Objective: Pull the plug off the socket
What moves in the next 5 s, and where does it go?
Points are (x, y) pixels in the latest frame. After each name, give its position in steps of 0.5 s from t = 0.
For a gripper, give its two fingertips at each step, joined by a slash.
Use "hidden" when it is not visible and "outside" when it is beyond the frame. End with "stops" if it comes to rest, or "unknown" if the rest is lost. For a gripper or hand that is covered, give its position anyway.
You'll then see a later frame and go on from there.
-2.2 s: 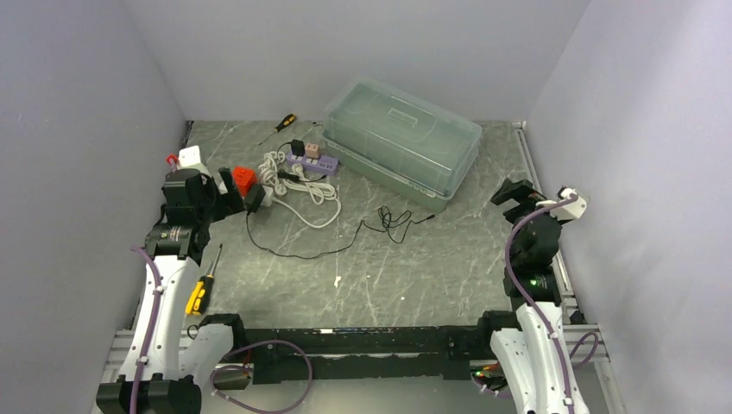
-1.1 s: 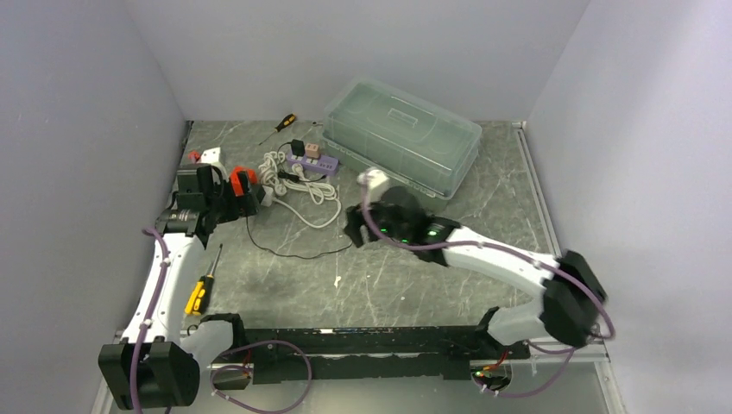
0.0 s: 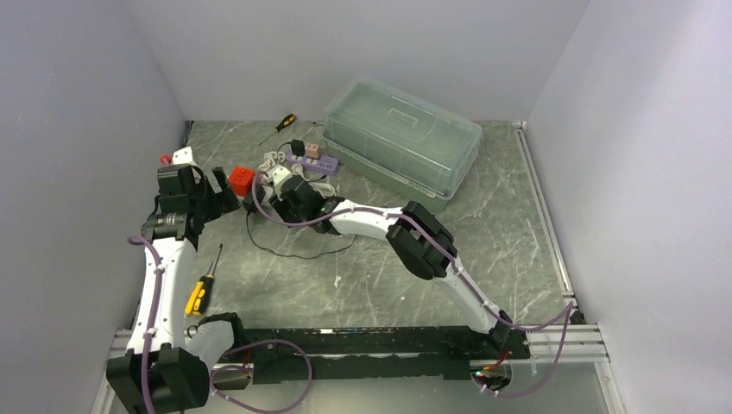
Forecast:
red cube plug adapter: (241, 181) (242, 181) (242, 181) (243, 180) (244, 180) (244, 180) (247, 181) (272, 199) (313, 228) (328, 237) (327, 238)
white power strip: (250, 192) (250, 192) (250, 192) (250, 192) (250, 192) (250, 192) (254, 194) (278, 209) (316, 236) (329, 245) (329, 246)
large black power adapter: (253, 198) (253, 198) (253, 198) (253, 198) (254, 198) (254, 198) (257, 201) (281, 221) (320, 251) (334, 260) (334, 262)
robot's left gripper: (201, 211)/(234, 198) (202, 211)/(235, 198) (204, 211)/(237, 198) (205, 210)/(238, 197) (206, 210)/(239, 197) (207, 210)/(240, 197) (209, 210)/(242, 198) (215, 209)/(247, 198) (262, 214)/(293, 211) (299, 227)/(322, 225) (309, 230)/(327, 226)
robot's right gripper: (282, 216)/(291, 208) (287, 212)/(289, 211) (287, 215)/(291, 211) (286, 220)/(294, 213) (289, 213)/(297, 206) (284, 208)/(291, 202) (290, 208)/(290, 207) (312, 236)/(312, 236) (365, 271)/(366, 270) (343, 250)/(369, 244) (327, 266)/(354, 266)

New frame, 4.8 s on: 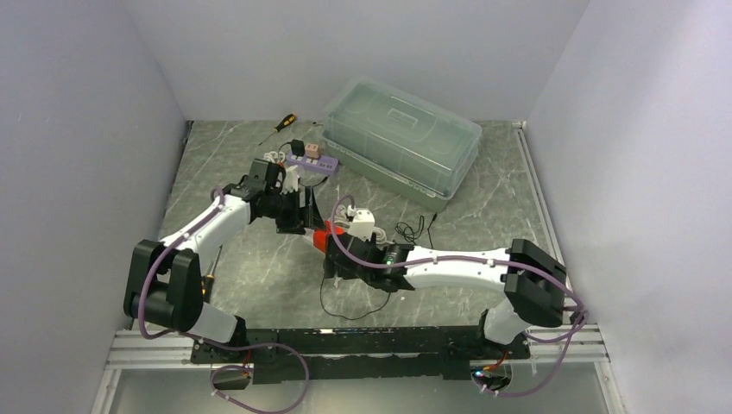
red cube plug adapter: (327, 238) (327, 239) (335, 241) (346, 258) stops
white power strip: (329, 246) (329, 246) (335, 249) (345, 264) stops
large black power adapter: (333, 262) (335, 262) (345, 261) (364, 270) (365, 270) hidden hidden (365, 270) hidden hidden hidden
robot's left gripper: (306, 232)/(326, 228) (313, 229)/(330, 226) (323, 237)/(338, 235) (331, 253)/(348, 251) (329, 244)/(345, 244) (329, 252)/(343, 253) (332, 257)/(346, 258) stops
robot's right gripper: (325, 263)/(352, 261) (333, 268)/(355, 270) (347, 258)/(371, 262) (360, 253)/(387, 256) (357, 273)/(380, 271) (355, 270)/(374, 268) (358, 272)/(372, 270) (361, 269)/(372, 269) (359, 272)/(371, 271) (360, 273)/(371, 272) (366, 269)/(377, 269)

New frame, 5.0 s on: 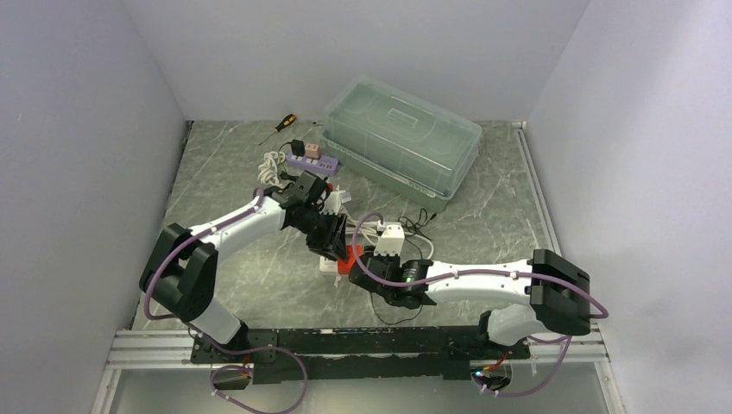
robot's left gripper: (337, 259)/(347, 261) (337, 260)/(347, 262) (337, 262)/(348, 263) (338, 261)/(348, 262) (338, 261)/(348, 262) (338, 261)/(348, 262) (335, 255)/(345, 257) (316, 247)/(334, 250) (323, 243)/(341, 246) (321, 240)/(340, 243) (305, 231)/(327, 230)
robot's right gripper: (366, 269)/(377, 269) (363, 272)/(375, 271) (366, 273)/(378, 272) (367, 272)/(378, 272) (365, 274)/(376, 272) (367, 272)/(379, 272) (390, 253)/(402, 253) (455, 227)/(465, 232) (464, 235)/(474, 243) (462, 228)/(485, 245) (386, 232)/(418, 238)

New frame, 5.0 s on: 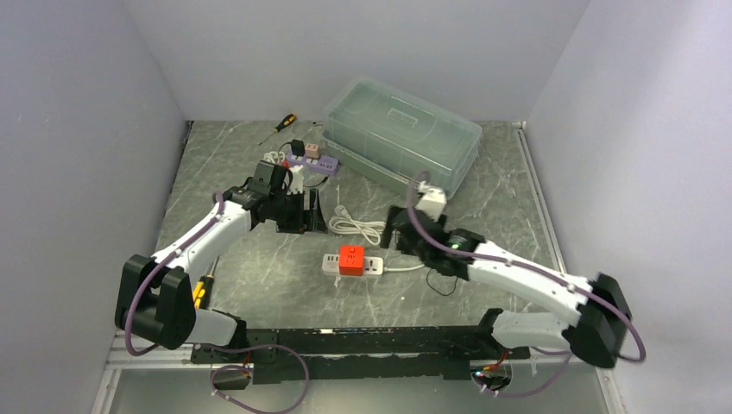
red cube plug adapter: (352, 260) hidden hidden (365, 261) (369, 260) (369, 260) (369, 260) hidden hidden hidden (364, 258)
white power strip: (352, 265) (352, 265) hidden (366, 266) stops
robot's left gripper: (305, 231)/(327, 230) (298, 228)/(322, 225) (298, 227)/(322, 224) (303, 233)/(326, 229) (325, 252)/(343, 247) (337, 261)/(347, 257) (338, 261)/(345, 258) (337, 261)/(343, 258) stops
robot's right gripper: (384, 233)/(417, 239) (336, 260)/(371, 256) (342, 257)/(368, 256) (358, 256)/(381, 258) (363, 253)/(385, 257) (363, 251)/(384, 256) (362, 251)/(383, 255) (358, 251)/(380, 254) stops

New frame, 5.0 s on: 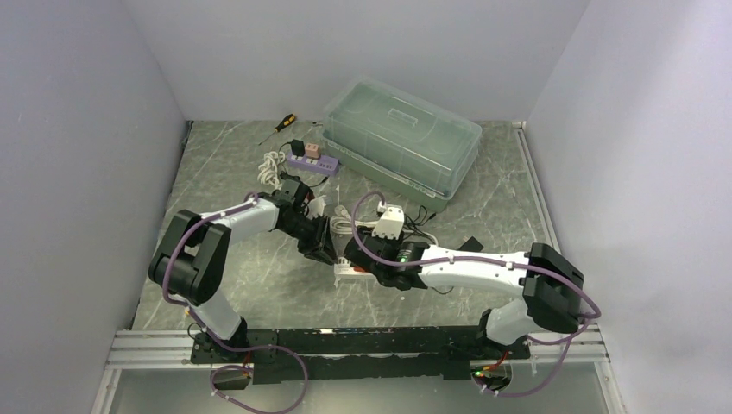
red cube plug adapter: (364, 258) (367, 251) (415, 232) (439, 235) (452, 230) (453, 222) (454, 221) hidden hidden hidden (454, 221)
purple power strip: (312, 162) (312, 162) (312, 162) (312, 162) (312, 162) (312, 162) (312, 162) (313, 168) (315, 187) (317, 205) (318, 215)
small black plug: (297, 148) (297, 148) (297, 148) (297, 148) (297, 148) (297, 148) (297, 148) (298, 156) (301, 181) (304, 206) (305, 221)
small pink plug: (312, 150) (312, 150) (312, 150) (312, 150) (312, 150) (312, 150) (312, 150) (312, 156) (312, 175) (312, 194) (312, 205)
robot's left gripper: (333, 263)/(338, 261) (330, 254)/(345, 251) (311, 235)/(332, 234) (300, 229)/(322, 227) (268, 211)/(294, 204) (244, 177)/(266, 165) (247, 163)/(268, 154) (273, 173)/(280, 172) (293, 229)/(295, 229) (288, 256)/(314, 252) (288, 215)/(313, 216)
robot's right gripper: (357, 251)/(379, 254) (360, 244)/(381, 249) (426, 219)/(446, 229) (449, 226)/(467, 237) (448, 213)/(475, 229) (386, 206)/(412, 207) (386, 220)/(411, 220) (408, 228)/(420, 229) (409, 229)/(421, 230) (396, 235)/(408, 235) (383, 236)/(398, 236)

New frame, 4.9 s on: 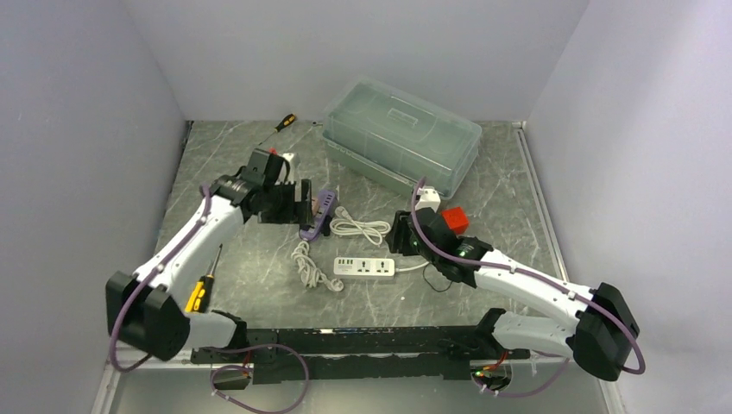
purple power strip: (318, 215) (317, 215) (320, 216) (333, 221) (344, 228) (347, 233) stops
small black plug: (305, 221) (305, 221) (307, 223) (315, 230) (322, 230) (303, 232) (284, 237) (290, 239) (293, 239) stops
small pink plug: (312, 205) (312, 205) (313, 207) (322, 213) (339, 216) (343, 218) (338, 221) (340, 222) (340, 216) (340, 210) (324, 211)
robot's left gripper: (285, 221)/(313, 221) (293, 216)/(313, 218) (304, 222)/(311, 223) (313, 231)/(320, 232) (322, 227)/(328, 229) (295, 223)/(302, 223) (269, 241)/(294, 239) (309, 224)/(335, 236) (331, 222)/(349, 233) (336, 227)/(341, 230) (307, 204)/(313, 205)
robot's right gripper: (387, 237)/(401, 237) (382, 236)/(398, 236) (385, 235)/(403, 235) (361, 228)/(383, 230) (342, 225)/(361, 229) (354, 222)/(374, 228) (365, 225)/(387, 231) (374, 224)/(400, 233) (375, 225)/(401, 233) (377, 228)/(402, 236) (371, 232)/(397, 239)

